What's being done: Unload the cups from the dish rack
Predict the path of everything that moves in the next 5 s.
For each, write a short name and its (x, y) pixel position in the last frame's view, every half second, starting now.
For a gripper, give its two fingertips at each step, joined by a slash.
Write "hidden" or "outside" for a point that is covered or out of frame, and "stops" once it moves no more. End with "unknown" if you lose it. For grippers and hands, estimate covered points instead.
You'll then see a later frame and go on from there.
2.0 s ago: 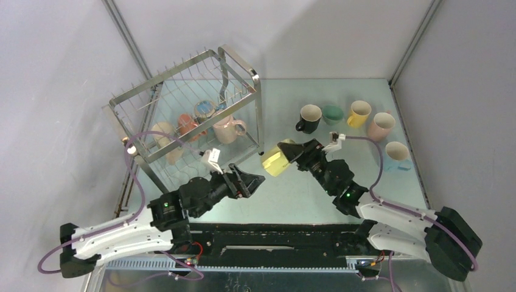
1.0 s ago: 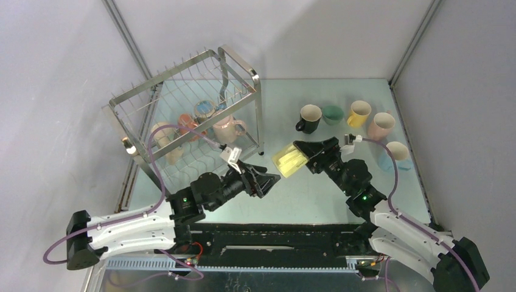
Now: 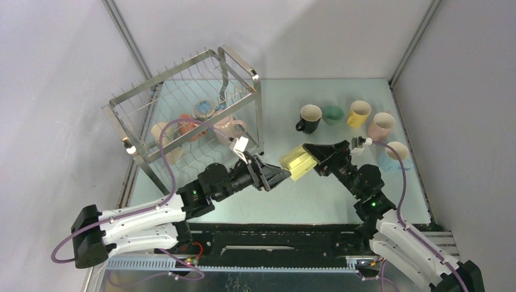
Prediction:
pale yellow faceted mug: (299, 163) (302, 165) (304, 164) (306, 165) (307, 165) (307, 165) (309, 165) (311, 164) (312, 166) (313, 169) (309, 167)
robot's left gripper: (281, 168)/(290, 172) (285, 167)/(290, 166) (283, 171)/(288, 167) (286, 166)/(289, 159) (290, 166)/(292, 158) (292, 168)/(294, 159) (298, 164)/(298, 158) (303, 160)/(302, 158) (304, 161)/(304, 160) stops
robot's right gripper: (305, 144)/(305, 153) (307, 147)/(306, 155) (310, 146)/(309, 155) (312, 148)/(310, 155) (314, 147)/(312, 154) (314, 148)/(312, 154) (316, 150)/(312, 155) (319, 150)/(313, 153) (320, 152)/(314, 155) (319, 155)/(315, 161) (322, 154)/(323, 165)

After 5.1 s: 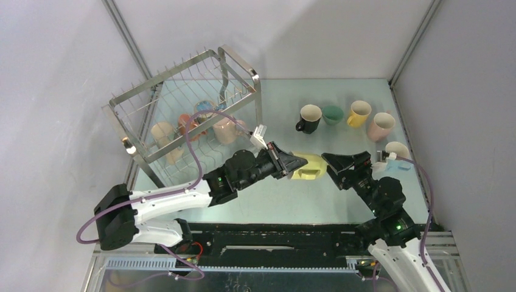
pale yellow faceted mug: (308, 166) (304, 158) (300, 150) (296, 141) (290, 138) (287, 135) stops
robot's left gripper: (305, 161)/(306, 160) (304, 155)/(305, 155) (305, 147)/(306, 148) (299, 142)/(300, 142) (294, 139)/(295, 140) (292, 134)/(300, 139) (292, 125)/(304, 132) (294, 111)/(312, 122) (252, 113)/(274, 126) (216, 123)/(239, 138) (191, 133)/(213, 147)
robot's right gripper: (323, 154)/(325, 165) (334, 150)/(343, 163) (340, 152)/(354, 165) (344, 157)/(359, 170) (343, 160)/(358, 172) (341, 161)/(356, 173) (338, 162)/(354, 173) (341, 164)/(357, 173) (313, 166)/(330, 169) (255, 166)/(275, 161) (213, 153)/(233, 143)

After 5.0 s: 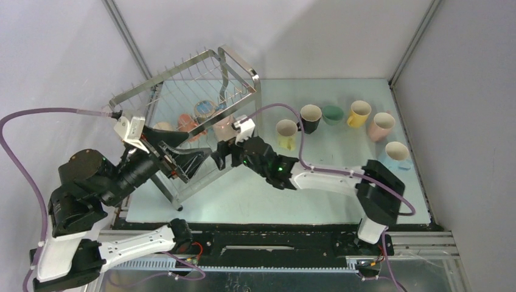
robot's left gripper: (191, 133)/(212, 147) (187, 140)/(208, 155) (189, 142)/(209, 159) (189, 143)/(210, 159) (192, 144)/(213, 160) stops
robot's right gripper: (213, 153)/(233, 143) (212, 142)/(231, 131) (215, 134)/(234, 122) (214, 135)/(232, 122) (207, 150)/(224, 135) (212, 138)/(231, 125) (213, 133)/(234, 125) (212, 132)/(233, 125) (212, 127)/(233, 121) (213, 126)/(233, 120) (213, 130)/(233, 124)

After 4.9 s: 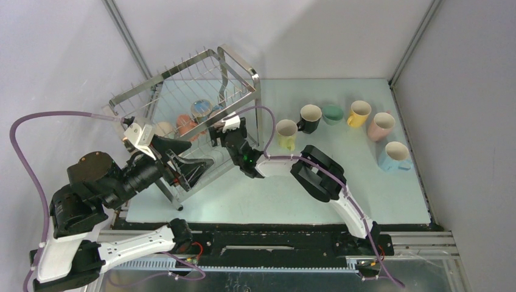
iridescent pink mug: (222, 127) (220, 131) (218, 135) (215, 138) (213, 141) (211, 144) (213, 144) (213, 144) (212, 144) stops
robot's left gripper: (193, 142)/(214, 159) (197, 144)/(218, 161) (198, 144)/(219, 161) (199, 145)/(220, 161) (200, 144)/(220, 161) (202, 146)/(222, 162) (202, 146)/(222, 163) (203, 145)/(223, 161) (206, 145)/(226, 161) stops
robot's right gripper: (212, 129)/(232, 123) (213, 133)/(233, 126) (211, 138)/(231, 132) (204, 147)/(225, 141) (203, 149)/(224, 141) (201, 151)/(223, 143) (207, 162)/(227, 149) (223, 149)/(240, 135) (222, 154)/(236, 140) (219, 149)/(234, 135) (215, 157)/(229, 142)

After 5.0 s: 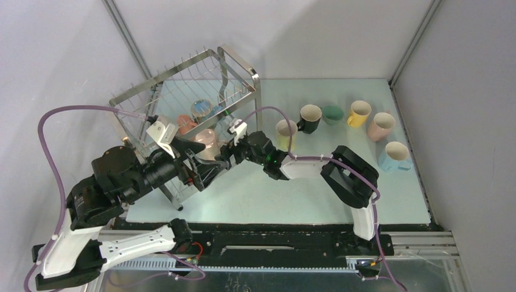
iridescent pink mug: (209, 145) (206, 146) (206, 145) (206, 145) (206, 146) (211, 146) (215, 145) (231, 150) (260, 155) (290, 153) (304, 141)
robot's left gripper: (208, 145)/(228, 162) (208, 145)/(228, 162) (208, 145)/(228, 162) (208, 145)/(228, 162) (205, 144)/(225, 160) (200, 143)/(220, 159) (200, 143)/(221, 157) (209, 141)/(229, 152) (236, 133)/(256, 139) (259, 136)/(278, 137) (270, 138)/(283, 134)
robot's right gripper: (215, 157)/(228, 143) (214, 158)/(223, 148) (210, 151)/(216, 145) (212, 150)/(215, 146) (211, 153)/(214, 150) (215, 153)/(218, 150) (218, 151)/(222, 148) (232, 155)/(236, 153) (266, 161)/(270, 159) (300, 157)/(304, 156) (315, 150)/(319, 149)

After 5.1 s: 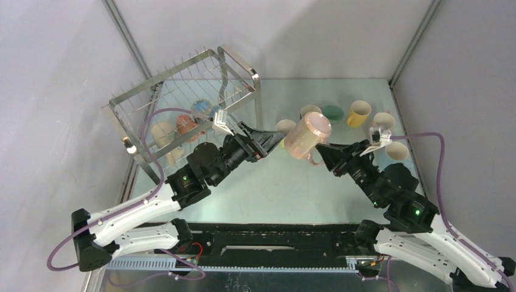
iridescent pink mug: (307, 137) (307, 132) (307, 130) (306, 127) (307, 127) (309, 132) (308, 131) (307, 124) (314, 128) (316, 132) (314, 138)
robot's left gripper: (273, 138)/(284, 133) (283, 138)/(288, 131) (289, 131)/(287, 125) (291, 127)/(290, 126) (296, 125)/(296, 125) (303, 129)/(303, 129) (304, 131)/(304, 131) (311, 123)/(311, 123) (325, 128)/(325, 128) (328, 136)/(328, 136) (325, 145)/(325, 145)
robot's right gripper: (318, 144)/(322, 143) (318, 140)/(322, 139) (318, 136)/(321, 135) (318, 135)/(320, 134) (321, 140)/(321, 139) (319, 146)/(323, 143) (330, 149)/(340, 147) (357, 144)/(375, 150) (362, 146)/(383, 154) (369, 149)/(389, 157) (370, 153)/(390, 162)

